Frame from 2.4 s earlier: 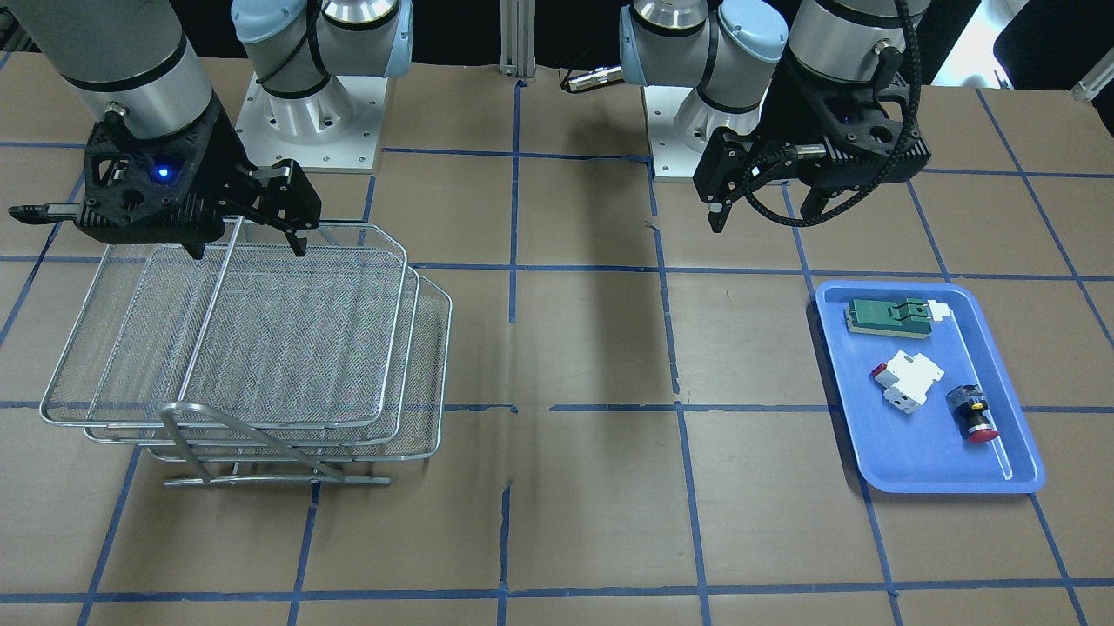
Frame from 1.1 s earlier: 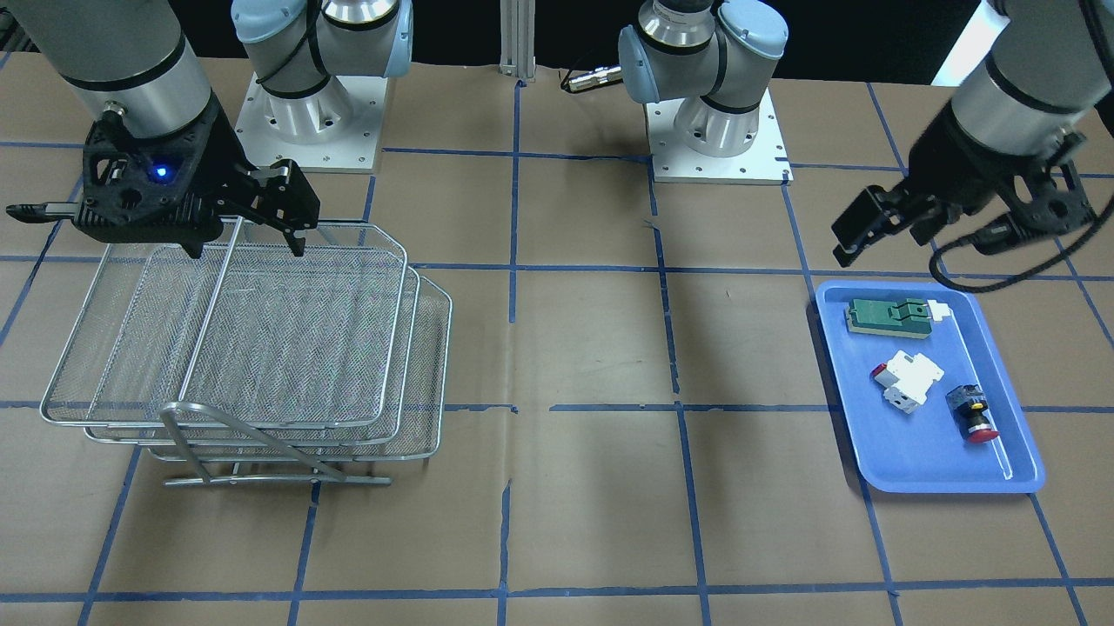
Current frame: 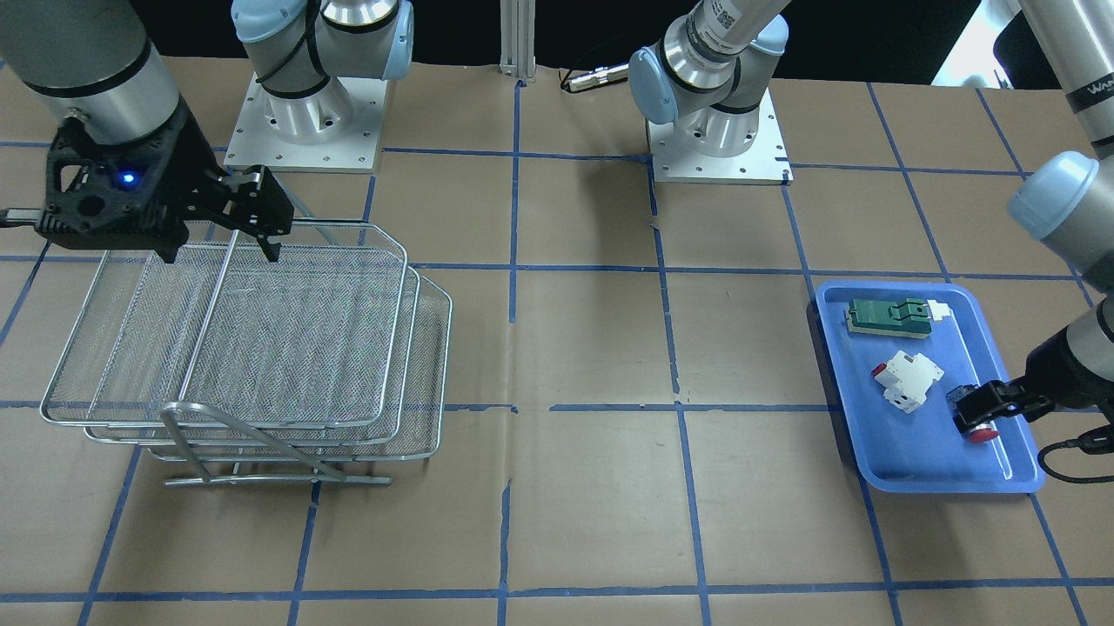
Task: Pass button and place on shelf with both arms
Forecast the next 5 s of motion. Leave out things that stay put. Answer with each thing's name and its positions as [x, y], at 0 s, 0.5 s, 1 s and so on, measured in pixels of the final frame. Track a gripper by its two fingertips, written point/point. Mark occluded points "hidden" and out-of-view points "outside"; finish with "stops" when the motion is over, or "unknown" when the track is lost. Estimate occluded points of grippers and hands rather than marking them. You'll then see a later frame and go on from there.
red-capped push button: [973, 414] [973, 414] [973, 414] [973, 414] [985, 410] [993, 406] [824, 384] [656, 361] [507, 338] [416, 311] [350, 306]
top wire mesh shelf tray: [235, 323] [235, 323] [235, 323] [235, 323] [235, 323] [235, 323] [257, 324] [278, 325] [299, 325] [319, 326] [332, 327]
robot's left gripper: [1019, 415]/[958, 425] [1014, 432]/[958, 435] [984, 420]/[932, 421] [979, 413]/[937, 414] [971, 412]/[952, 412] [994, 406]/[972, 405] [913, 412]/[887, 407] [693, 391]/[667, 378] [491, 338]/[477, 317] [372, 292]/[374, 271] [356, 311]/[362, 282]
robot's right gripper: [273, 255]/[179, 256] [218, 261]/[122, 260] [77, 265]/outside [10, 275]/outside [44, 276]/outside [75, 292]/[6, 296] [95, 310]/[32, 305] [129, 330]/[72, 317] [166, 336]/[108, 318] [188, 338]/[132, 319] [143, 344]/[78, 326]

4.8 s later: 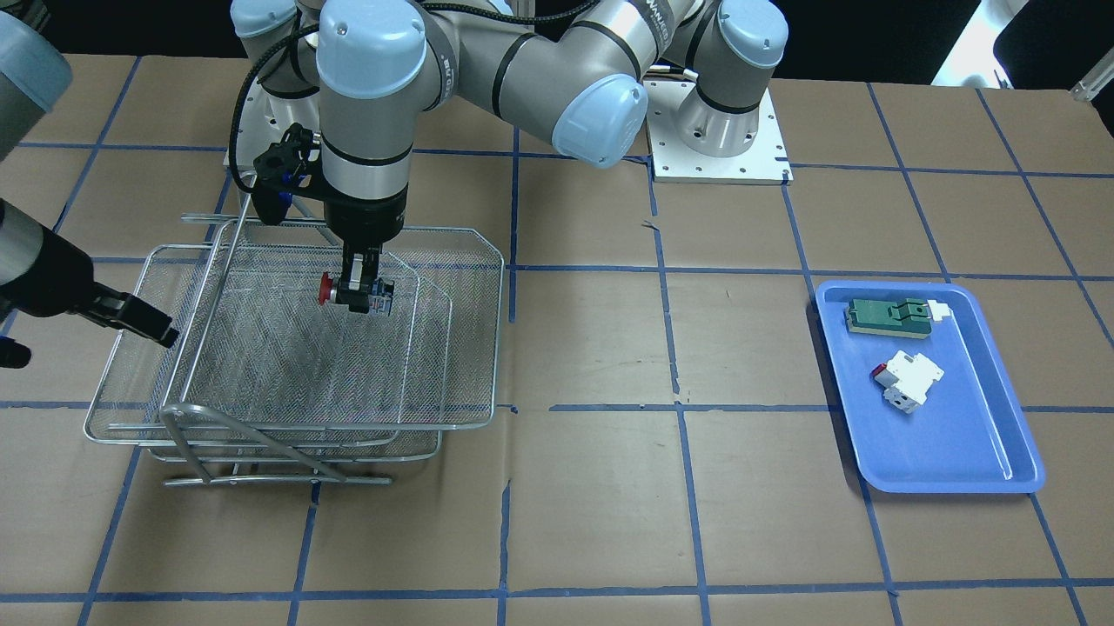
red-capped push button: [355, 294] [341, 330] [339, 333] [339, 332] [339, 332] [332, 332] [320, 332] [286, 331] [241, 330] [234, 330] [228, 330]
top wire mesh shelf tray: [332, 327] [332, 327] [332, 327] [332, 327] [332, 327] [326, 326] [314, 325] [284, 324] [244, 323] [238, 323] [231, 323]
robot's left gripper: [358, 306]/[363, 285] [358, 313]/[367, 256] [561, 304]/[524, 237] [847, 251]/[755, 206] [888, 217]/[802, 218] [831, 215]/[741, 223] [827, 212]/[737, 219] [829, 207]/[740, 215] [851, 211]/[763, 222] stops
robot's right gripper: [171, 341]/[112, 321] [109, 341]/[34, 326] [155, 330]/[73, 323] [190, 327]/[110, 324] [207, 315]/[136, 312] [222, 308]/[155, 306] [205, 313]/[135, 309] [170, 316]/[93, 310] [114, 313]/[37, 305] [83, 322]/[3, 313] [77, 306]/outside

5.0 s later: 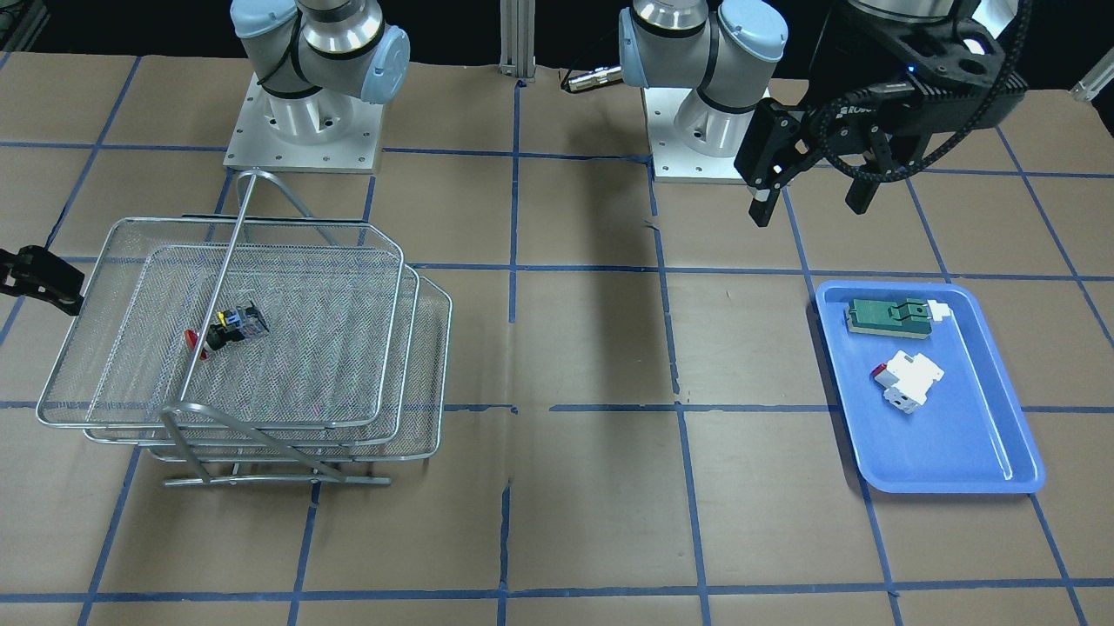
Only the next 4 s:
robot's left gripper: [849, 209]/[761, 220] [852, 193]/[763, 203] [850, 193]/[763, 205] [851, 199]/[765, 211] [847, 193]/[761, 204] [838, 195]/[752, 206] stops
robot's right gripper: [75, 307]/outside [179, 265]/[79, 265] [281, 243]/[187, 240] [295, 236]/[203, 237] [297, 234]/[205, 236] stops

